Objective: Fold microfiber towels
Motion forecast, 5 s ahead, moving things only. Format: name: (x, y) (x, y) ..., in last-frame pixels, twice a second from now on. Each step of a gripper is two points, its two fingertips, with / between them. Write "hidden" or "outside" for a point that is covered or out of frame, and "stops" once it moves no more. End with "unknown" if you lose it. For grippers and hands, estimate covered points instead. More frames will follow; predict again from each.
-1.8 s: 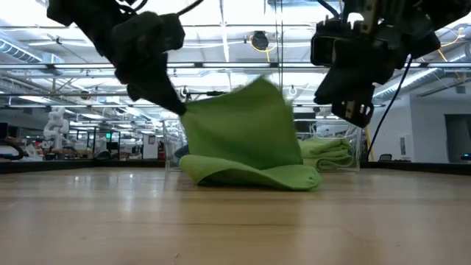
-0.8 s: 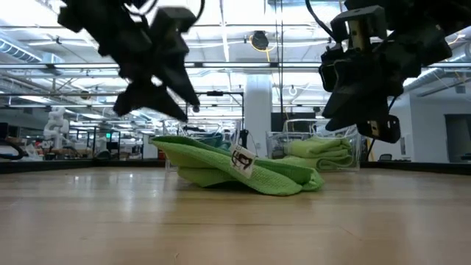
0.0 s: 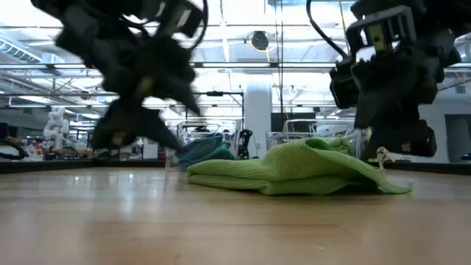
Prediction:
green microfiber towel with tag: (298, 169) (298, 169) (299, 170) (296, 170) (286, 169) (280, 167) (281, 167) (278, 160) (266, 142) (258, 132) (254, 136)
robot's left gripper: (188, 150)/(207, 120) (174, 171)/(204, 148) (193, 186)/(223, 162) (198, 184)/(200, 182) (208, 147)/(208, 147) (206, 147)/(206, 146) (208, 146)/(208, 146) (207, 148)/(207, 148) (223, 94)/(223, 94) outside (212, 52)/(212, 51)
robot's right gripper: (357, 133)/(368, 157) (367, 112)/(376, 136) (366, 109)/(374, 133) (275, 77)/(280, 96) (262, 105)/(265, 128) (259, 135)/(254, 151) (266, 152)/(258, 160) (270, 162)/(269, 163) (288, 112)/(288, 112) (325, 45)/(324, 45) (303, 55)/(303, 55)

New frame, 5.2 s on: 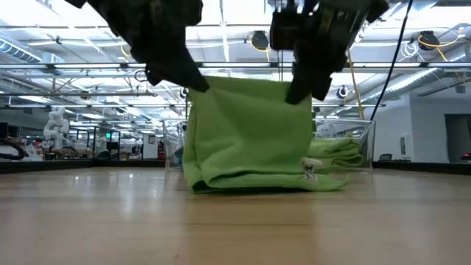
green microfiber towel with tag: (252, 137) (259, 139) (267, 141) (280, 145) (296, 153) (304, 159) (303, 165) (301, 172) (302, 174) (303, 174) (298, 174)
robot's left gripper: (206, 90)/(206, 90) (202, 76)/(202, 75) (229, 68)/(229, 67) (233, 50)/(234, 40) (251, 86)/(261, 62) (307, 77)/(313, 61) (308, 151)/(314, 140) (337, 121)/(344, 110) (299, 90)/(305, 77) (292, 125)/(300, 114) (287, 182)/(294, 175)
robot's right gripper: (292, 105)/(292, 106) (304, 107)/(304, 107) (321, 132)/(321, 132) (333, 138)/(332, 139) (352, 136)/(338, 141) (411, 68)/(382, 106) (367, 123)/(364, 131) (378, 156)/(378, 156) (374, 141)/(380, 156) (343, 141)/(379, 190) (302, 152)/(332, 208)

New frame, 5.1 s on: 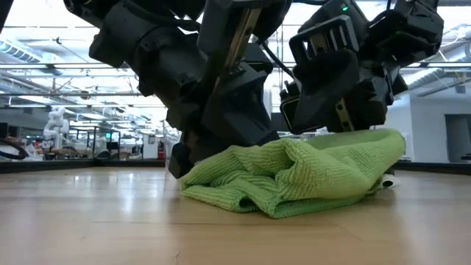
green microfiber towel with tag: (297, 174) (290, 171) (286, 123) (282, 74) (290, 80) (300, 99) (311, 118) (314, 120) (318, 122) (324, 124) (333, 125)
robot's left gripper: (283, 186)/(290, 179) (285, 175)/(291, 167) (218, 61)/(222, 53) (165, 41)/(168, 36) (166, 29)/(167, 24) (172, 41)/(174, 38) (181, 41)/(183, 38) stops
robot's right gripper: (298, 156)/(325, 208) (312, 196)/(314, 198) (299, 107)/(299, 108) (281, 52)/(281, 53) (309, 61)/(310, 62) (320, 85)/(320, 86) (317, 107)/(318, 108) (317, 117)/(319, 119) (327, 113)/(336, 122) (328, 103)/(338, 112) (342, 96)/(353, 105)

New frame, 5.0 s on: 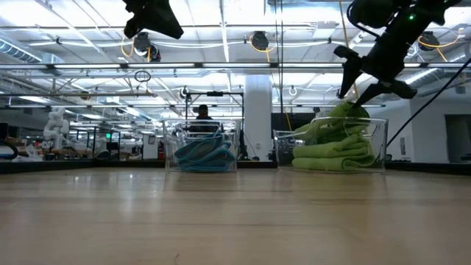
green microfiber towel with tag: (333, 125) (334, 133) (335, 134) (335, 134) (335, 134) (335, 134) (335, 136) (334, 138) stops
robot's right gripper: (342, 96)/(353, 105) (340, 84)/(351, 94) (323, 72)/(330, 79) (326, 90)/(327, 90) (346, 113)/(346, 113) (362, 128)/(362, 128) (355, 129)/(355, 129) (361, 142)/(361, 142) (336, 122)/(336, 122) (324, 147)/(324, 147) (305, 82)/(305, 82)

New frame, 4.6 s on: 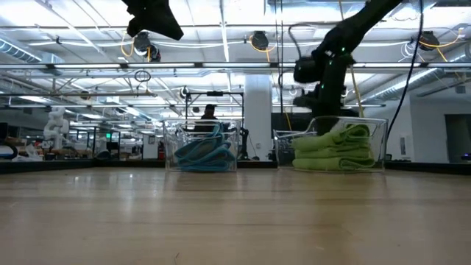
green microfiber towel with tag: (333, 139) (333, 140) (333, 140) (333, 140) (323, 141) (320, 141) stops
clear plastic bin of green towels: (331, 145) (331, 145) (331, 145) (331, 145) (322, 146) (319, 146) stops
robot's left gripper: (182, 39)/(184, 37) (175, 29)/(177, 26) (168, 27)/(170, 24) (169, 25)/(171, 22) (169, 26)/(171, 23) (169, 27)/(171, 25) (162, 20)/(163, 18) (167, 13)/(167, 12) (161, 34)/(161, 33) (166, 54)/(166, 54) (155, 70)/(155, 70)
robot's right gripper: (322, 141)/(322, 141) (306, 65)/(306, 65) (335, 22)/(335, 22) (365, 114)/(365, 114) (327, 141)/(327, 141) (313, 134)/(313, 134) (304, 95)/(304, 95) outside outside (344, 26)/(344, 26) (355, 45)/(355, 45)

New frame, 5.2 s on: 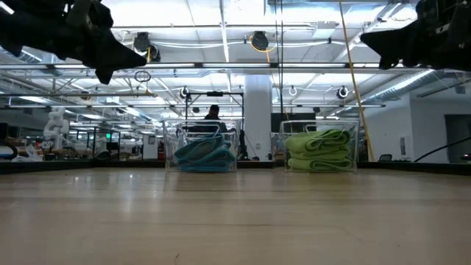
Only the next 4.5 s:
robot's left gripper: (149, 62)/(149, 62) (138, 74)/(138, 74) (133, 77)/(133, 77) (128, 84)/(128, 84) (121, 67)/(121, 67) (116, 66)/(116, 66) stops
robot's right gripper: (360, 46)/(360, 46) (361, 54)/(361, 54) (372, 60)/(372, 60) (373, 59)/(373, 59) (373, 64)/(373, 64) (371, 57)/(371, 57) (372, 70)/(372, 70) stops

